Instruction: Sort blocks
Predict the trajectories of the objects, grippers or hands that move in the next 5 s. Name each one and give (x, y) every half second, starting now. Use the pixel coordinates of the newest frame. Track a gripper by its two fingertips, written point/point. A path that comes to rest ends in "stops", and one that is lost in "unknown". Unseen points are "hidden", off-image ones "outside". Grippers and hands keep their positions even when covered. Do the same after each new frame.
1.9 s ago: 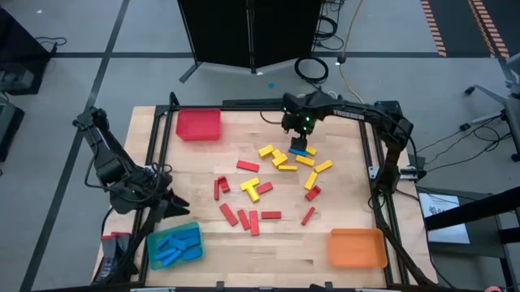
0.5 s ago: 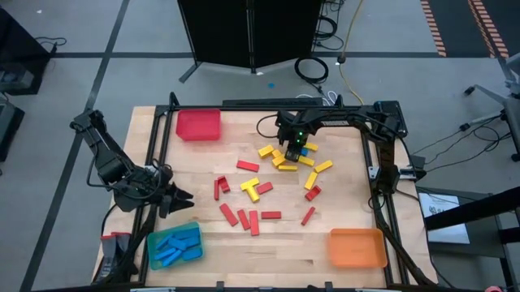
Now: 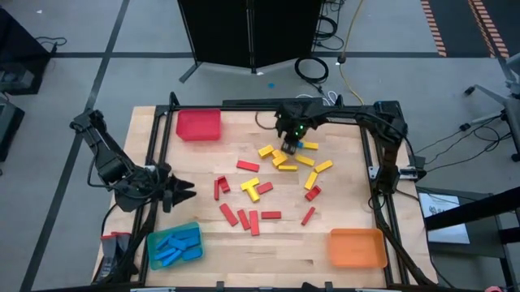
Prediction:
blue block: (295, 144) (266, 109) (258, 112) (252, 124) (246, 136) (241, 144) (240, 143) (239, 139) stops
robot's left gripper: (195, 186)/(197, 193) (197, 160)/(201, 168) (208, 145)/(205, 156) (235, 139)/(232, 150) (243, 139)/(241, 150) (243, 139)/(241, 150) (241, 141)/(237, 152) (242, 139)/(238, 150) (243, 135)/(241, 146) stops
robot's right gripper: (288, 142)/(289, 139) (261, 105)/(263, 101) (255, 108)/(255, 104) (252, 127)/(251, 122) (244, 137)/(244, 132) (236, 141)/(236, 136) (236, 138)/(235, 133) stops

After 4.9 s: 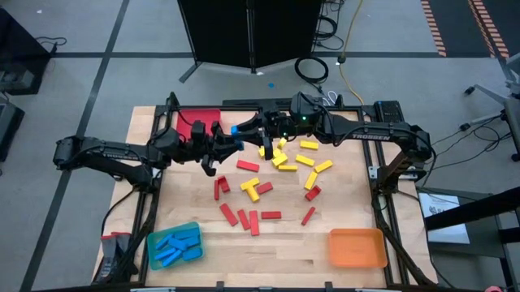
blue block: (237, 138) (236, 135) (238, 149) (202, 219) (173, 244) stops
robot's left gripper: (243, 138)/(242, 144) (242, 137)/(242, 142) (243, 153)/(241, 158) (197, 219)/(197, 224) (178, 230)/(179, 236) (176, 237)/(177, 249) (178, 237)/(179, 248) (195, 189)/(194, 199) (194, 176)/(194, 187) (194, 173)/(195, 183) (194, 172)/(195, 183)
robot's right gripper: (233, 135)/(233, 131) (233, 139)/(233, 127) (273, 135)/(271, 118) (303, 149)/(303, 132) (299, 153)/(300, 136) (296, 162)/(297, 145) (290, 177)/(292, 160) (277, 199)/(274, 182) (266, 195)/(263, 178) (267, 197)/(264, 182) (265, 188)/(265, 183)

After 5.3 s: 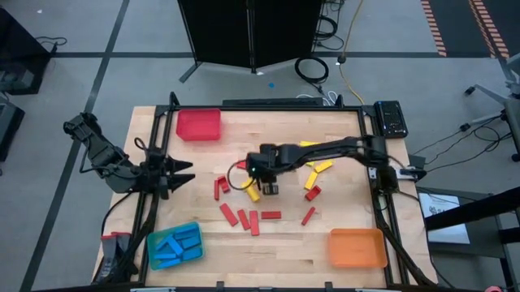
red rectangular block: hidden (221, 124) (221, 130) (218, 137) (217, 140) (216, 141) (214, 140) (213, 139) (212, 139) (211, 139) (199, 129)
robot's left gripper: (193, 165)/(195, 176) (191, 139)/(197, 149) (203, 132)/(205, 148) (210, 129)/(211, 146) (216, 128)/(216, 146) (216, 128)/(217, 146) (214, 127)/(215, 144) (214, 129)/(215, 142) (214, 131)/(215, 140) (214, 130)/(214, 139) (205, 119)/(209, 127)
robot's right gripper: (262, 176)/(262, 170) (226, 134)/(227, 127) (219, 135)/(219, 127) (218, 142)/(218, 134) (216, 146)/(215, 138) (213, 145)/(213, 138) (213, 145)/(212, 137) (212, 144)/(212, 137) (213, 145)/(212, 136) (215, 149)/(214, 133) (261, 130)/(264, 112)

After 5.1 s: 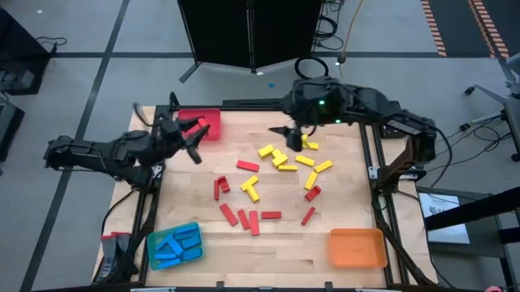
red rectangular block: (196, 127) (191, 109) (200, 113) (206, 119) (205, 127) stops
red rectangular block: (248, 166) (248, 166) (248, 166) (248, 166) (248, 166) (248, 166) (248, 167) (248, 168) (236, 149) (216, 117) (205, 108)
robot's left gripper: (204, 117)/(209, 124) (194, 101)/(201, 104) (199, 111)/(205, 113) (200, 112)/(210, 117) (228, 128)/(233, 137) (247, 148)/(247, 162) (248, 157)/(246, 170) (244, 164)/(243, 174) (245, 159)/(246, 164) (221, 111)/(225, 116) (196, 110)/(201, 112)
robot's right gripper: (271, 128)/(274, 110) (304, 133)/(308, 116) (312, 137)/(316, 120) (315, 139)/(319, 122) (315, 145)/(318, 128) (316, 146)/(319, 128) (320, 148)/(323, 131) stops

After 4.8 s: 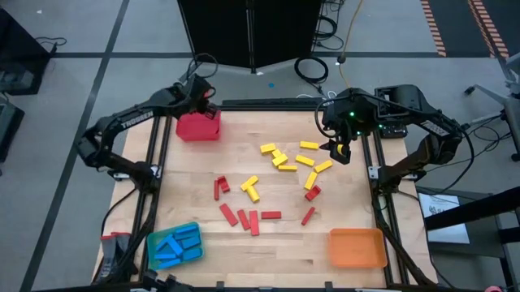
red rectangular block: (204, 98) (207, 122) (212, 128) stops
red arch block: (313, 193) (313, 193) (313, 193) (313, 193) hidden (313, 194) (313, 194) (310, 190) (296, 175) (273, 114) (266, 89)
robot's left gripper: (198, 100)/(203, 102) (195, 121)/(200, 124) (192, 119)/(206, 126) (202, 113)/(215, 120) (202, 97)/(214, 103) (202, 97)/(215, 103) (202, 97)/(215, 103) (202, 97)/(215, 103) (203, 97)/(215, 103) (222, 88)/(227, 98) (230, 79)/(228, 92)
robot's right gripper: (320, 147)/(324, 130) (320, 147)/(324, 131) (321, 159)/(323, 142) (320, 196)/(322, 182) (309, 193)/(315, 182) (315, 189)/(320, 179) (315, 191)/(319, 183) (315, 188)/(316, 187) (298, 173)/(298, 172) (274, 106)/(274, 105) (275, 80)/(276, 79)

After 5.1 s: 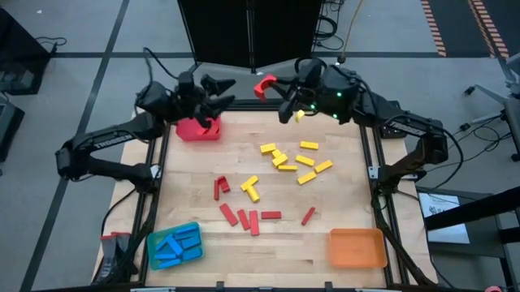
red arch block: (265, 87) (260, 89) (257, 90) (253, 92) (251, 88) (251, 86) (247, 87) stops
robot's left gripper: (234, 82)/(233, 96) (245, 89)/(248, 106) (247, 87)/(251, 103) (248, 87)/(252, 102) (244, 83)/(252, 95) (244, 83)/(252, 95) (242, 81)/(252, 91) (240, 80)/(251, 89) (240, 80)/(251, 89) (244, 83)/(249, 88) (243, 83)/(248, 87)
robot's right gripper: (272, 80)/(273, 79) (268, 79)/(269, 78) (264, 83)/(264, 82) (259, 87)/(260, 86) (258, 85)/(259, 84) (259, 82)/(259, 81) stops

